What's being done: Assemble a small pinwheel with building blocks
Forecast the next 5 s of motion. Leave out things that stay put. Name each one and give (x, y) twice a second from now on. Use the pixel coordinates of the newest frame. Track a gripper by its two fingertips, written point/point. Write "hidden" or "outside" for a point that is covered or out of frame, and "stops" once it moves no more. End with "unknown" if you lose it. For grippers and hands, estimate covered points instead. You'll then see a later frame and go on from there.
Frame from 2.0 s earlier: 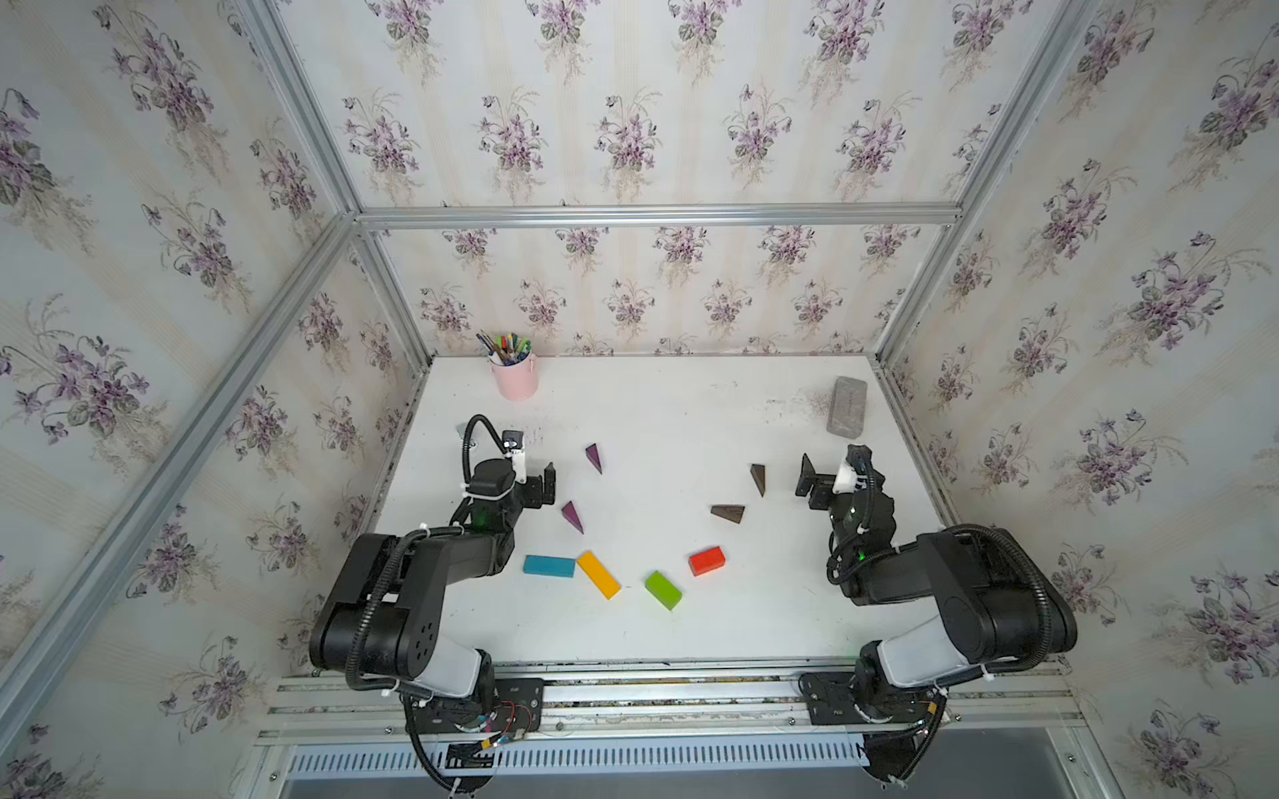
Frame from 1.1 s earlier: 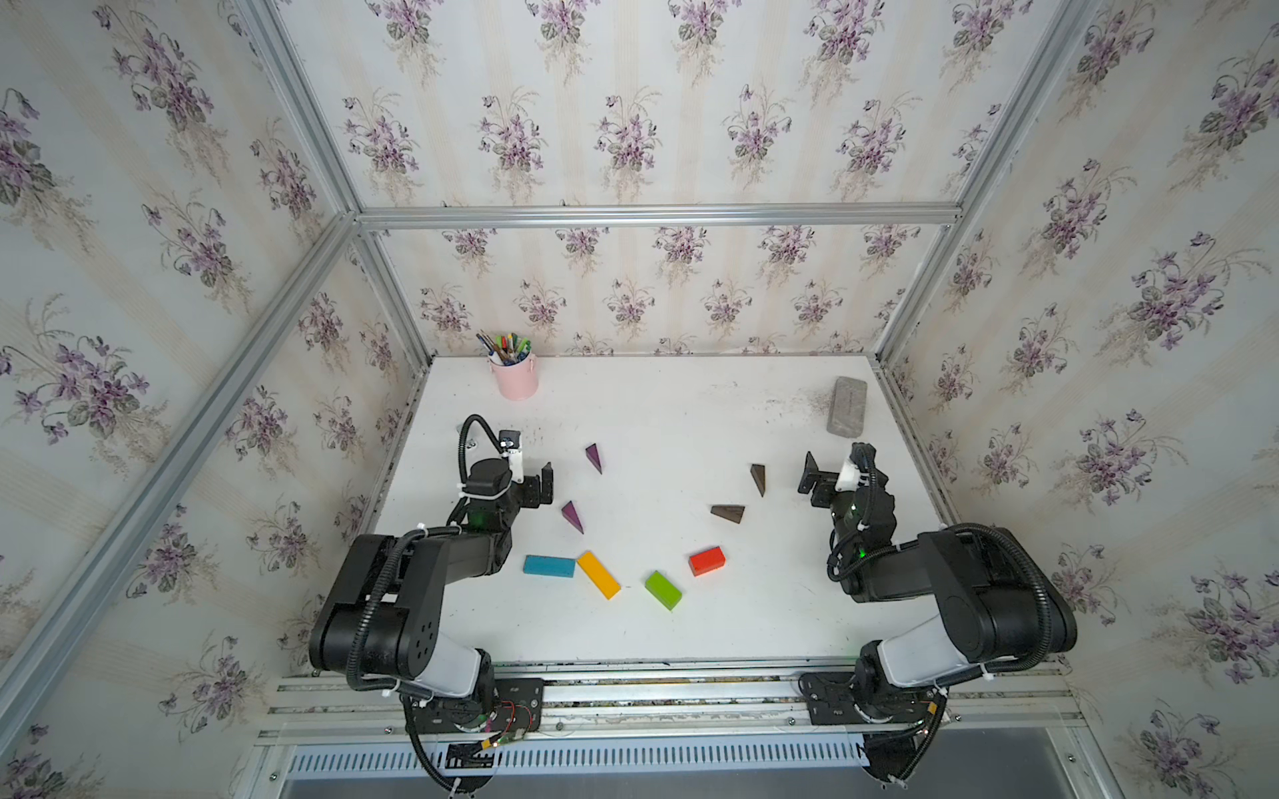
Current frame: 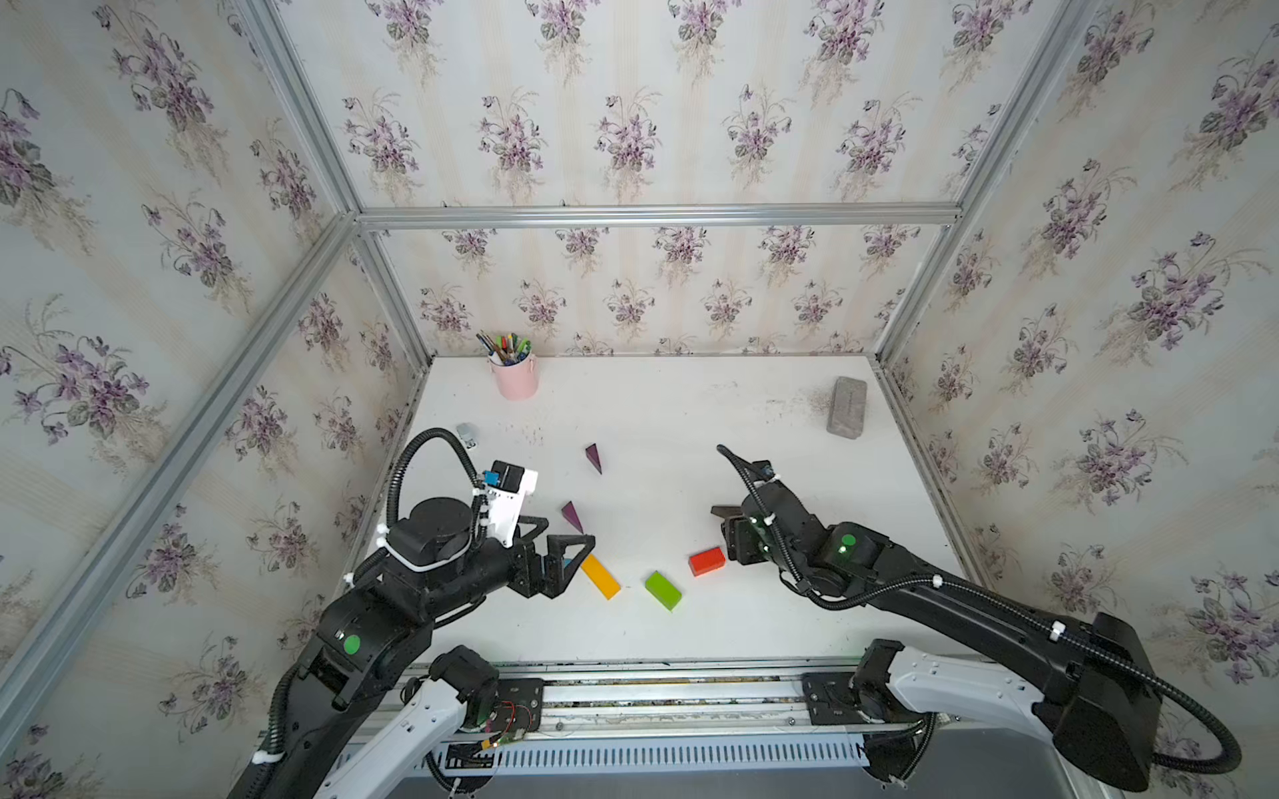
left gripper: (594, 539)/(548, 521) (592, 573)/(558, 559) (592, 573)/(558, 559) (590, 573)/(556, 559) (585, 567)/(549, 555) (583, 563)/(546, 553) (583, 564)/(546, 554) (583, 565)/(546, 555) (583, 565)/(546, 555) (585, 541)/(532, 527) (578, 533)/(532, 537)
right gripper: (712, 509)/(731, 523) (705, 573)/(712, 551) (699, 577)/(696, 553) (699, 577)/(693, 553) (689, 567)/(681, 541) (692, 568)/(684, 543) (698, 575)/(690, 549) (699, 577)/(691, 553) (693, 571)/(687, 551) (663, 511)/(659, 491) (666, 509)/(662, 487)

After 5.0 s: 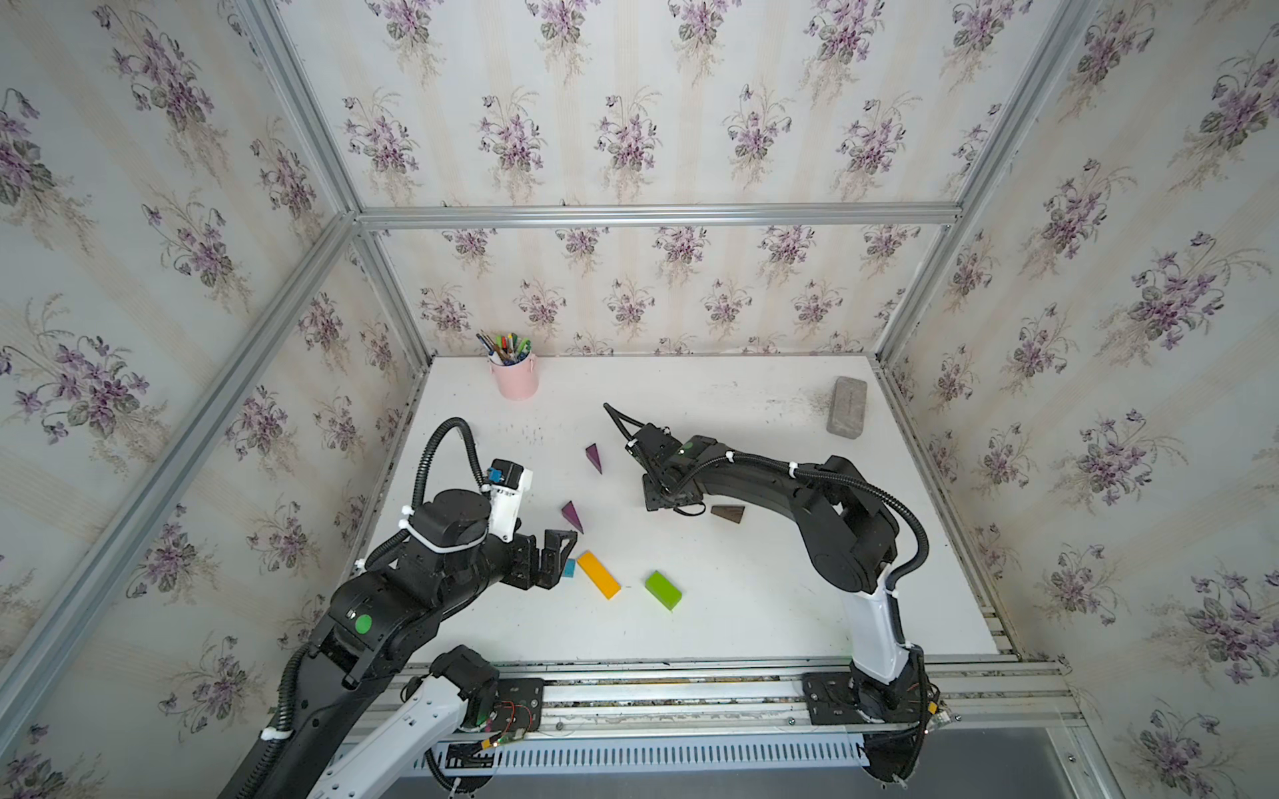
left gripper: (578, 533)/(532, 537) (578, 533)/(532, 535) (582, 535)/(536, 539) (593, 555)/(555, 553) (620, 591)/(595, 582) (645, 604)/(622, 592) (671, 616)/(650, 601) (676, 613)/(658, 595) (673, 606)/(660, 587) (679, 593)/(675, 574) (688, 560)/(686, 541)
right gripper: (665, 509)/(661, 487) (668, 509)/(664, 487) (665, 511)/(661, 487) (684, 495)/(681, 468) (746, 507)/(742, 480) (760, 518)/(750, 487) (774, 528)/(757, 494) stops

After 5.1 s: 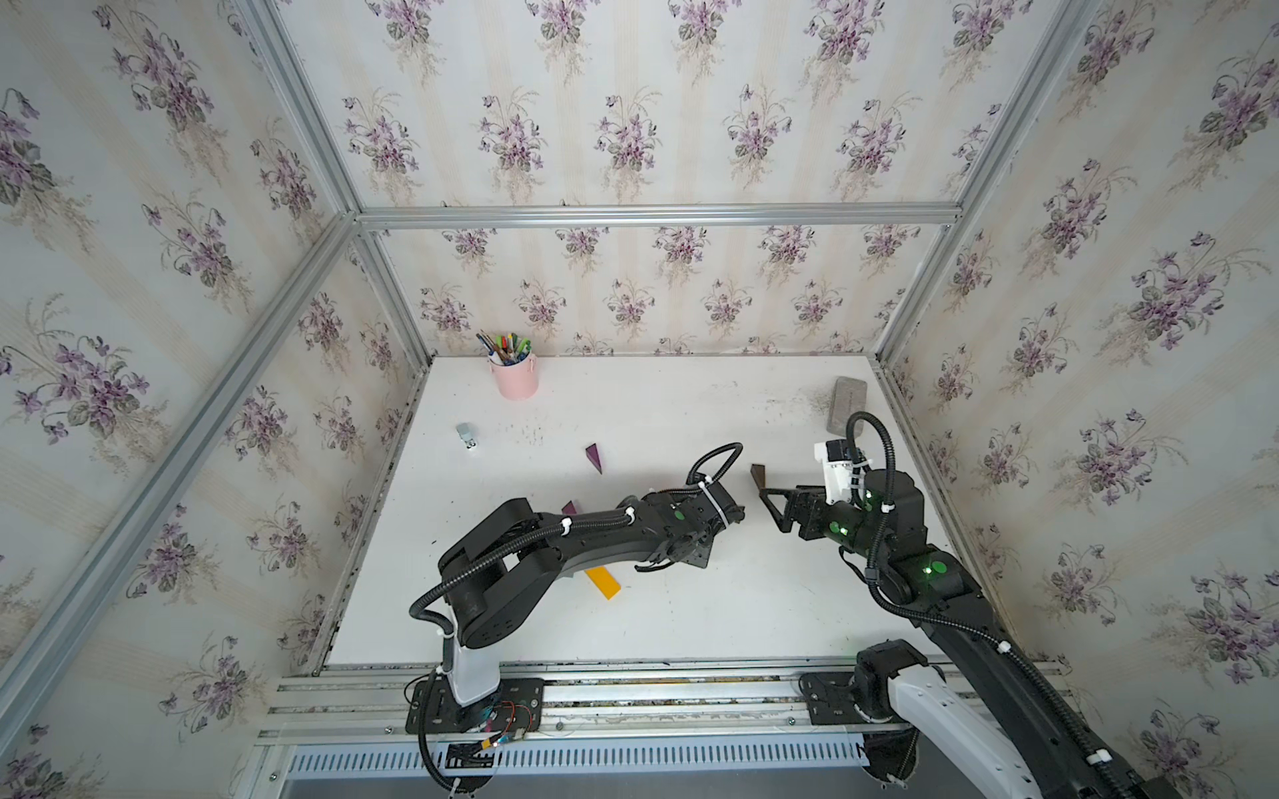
left gripper: (690, 553)/(687, 533) (687, 537)/(685, 517) (681, 529)/(679, 509) (679, 525)/(677, 505) (675, 523)/(675, 501) (675, 523)/(675, 501) (675, 523)/(675, 501) (676, 524)/(676, 501) (678, 524)/(678, 496) (683, 518)/(683, 490) (631, 504)/(631, 480)

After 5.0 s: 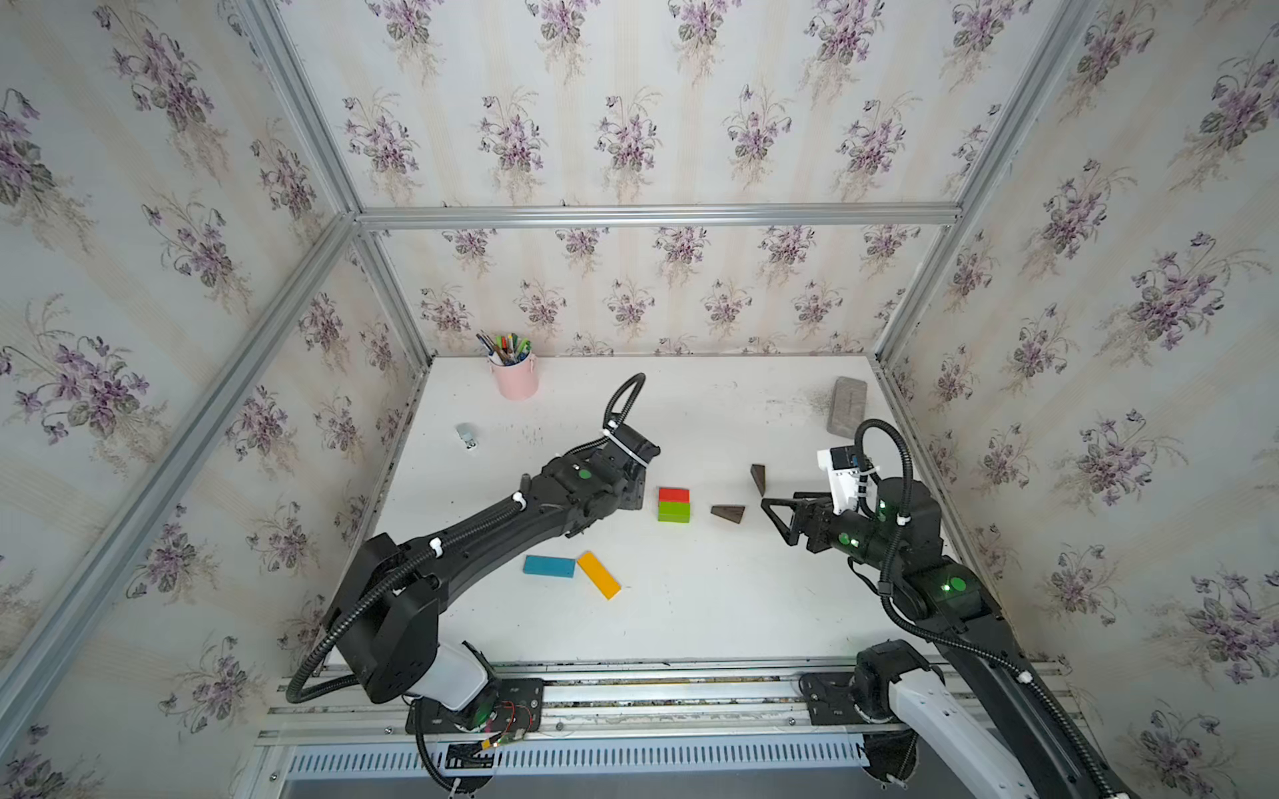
purple triangular block: hidden (594, 457) (594, 457) (594, 457) (594, 457) (594, 457) (594, 457) (594, 457) (595, 458) (614, 457) (645, 457)
left gripper: (627, 503)/(627, 479) (615, 466)/(598, 460) (613, 457)/(591, 458) (608, 457)/(584, 460) (605, 455)/(582, 462) (603, 455)/(582, 463) (602, 453)/(586, 461) (602, 453)/(586, 459) (603, 454)/(587, 460) (621, 453)/(606, 459) (653, 453)/(638, 458)
right gripper: (789, 543)/(761, 501) (742, 549)/(710, 514) (722, 567)/(686, 533) (714, 580)/(676, 545) (715, 581)/(677, 545) (715, 581)/(677, 545) (713, 581)/(675, 545) (713, 581)/(675, 545) (713, 581)/(675, 545) (719, 578)/(684, 541) (732, 577)/(701, 537)

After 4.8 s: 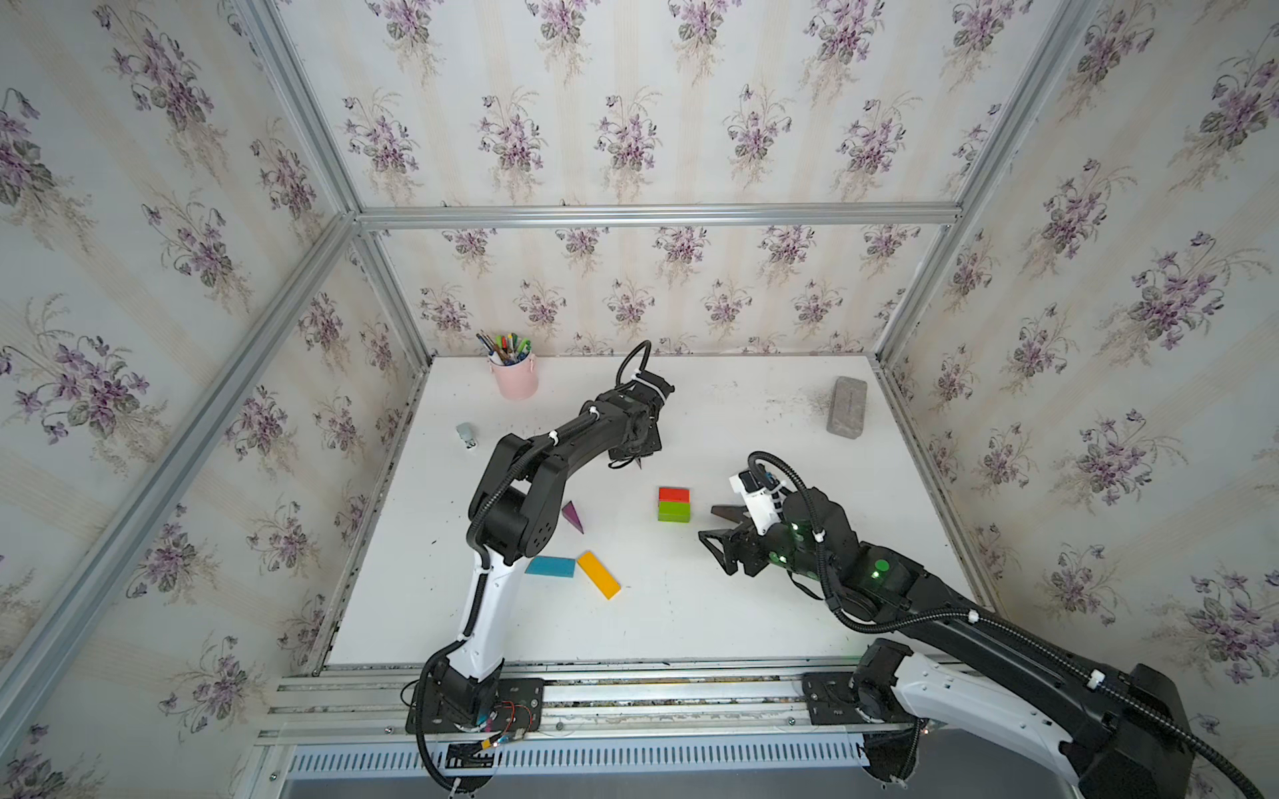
left gripper: (646, 449)/(630, 455) (665, 457)/(649, 461) (665, 461)/(649, 465) (661, 461)/(646, 465) (662, 461)/(646, 465) (663, 461)/(646, 465) (668, 461)/(644, 465) (669, 458)/(645, 462) (624, 439)/(603, 437) (583, 460)/(556, 465) (569, 492)/(538, 497)

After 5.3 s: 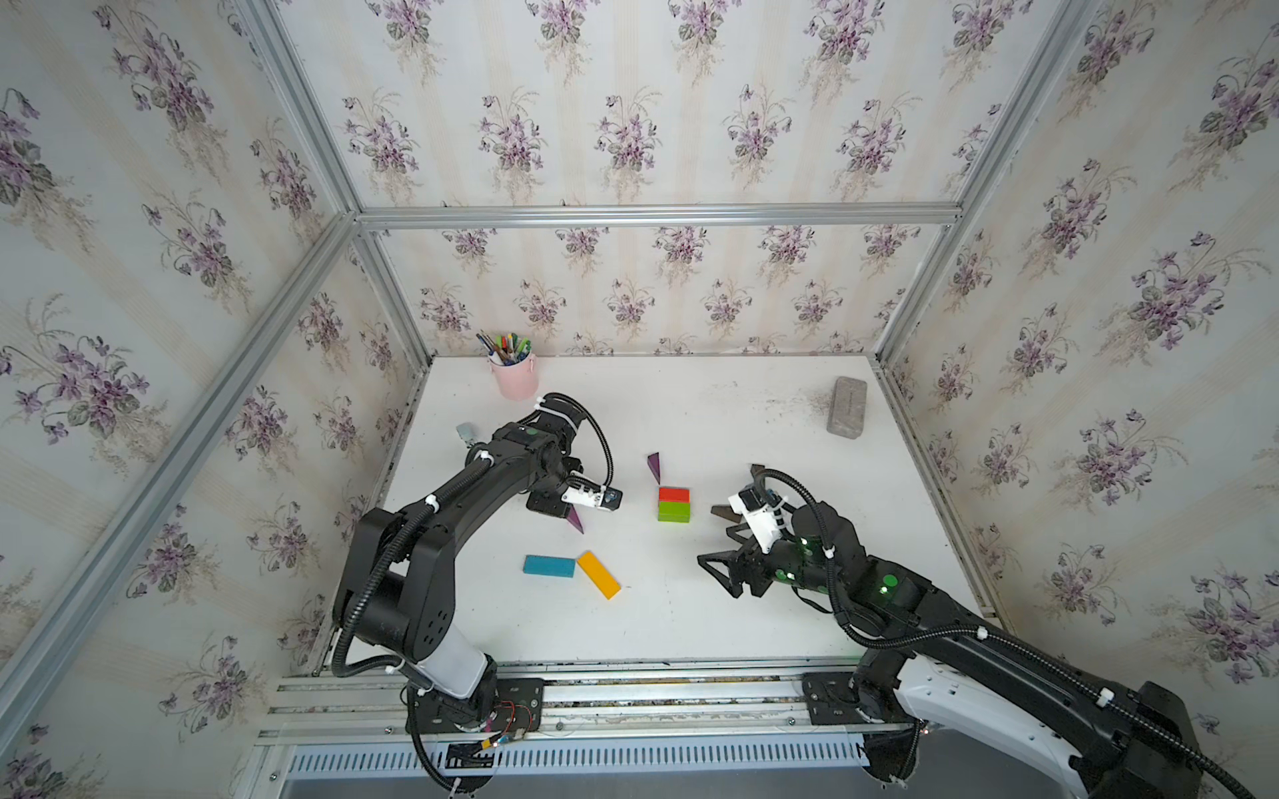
left gripper: (566, 507)/(534, 507) (570, 511)/(541, 508) (571, 509)/(543, 505) (568, 505)/(542, 506) (568, 504)/(548, 514) (572, 507)/(555, 521) (574, 507)/(558, 521) (574, 507)/(560, 519) (575, 506)/(561, 519) (584, 502)/(570, 514) (594, 499)/(580, 509)

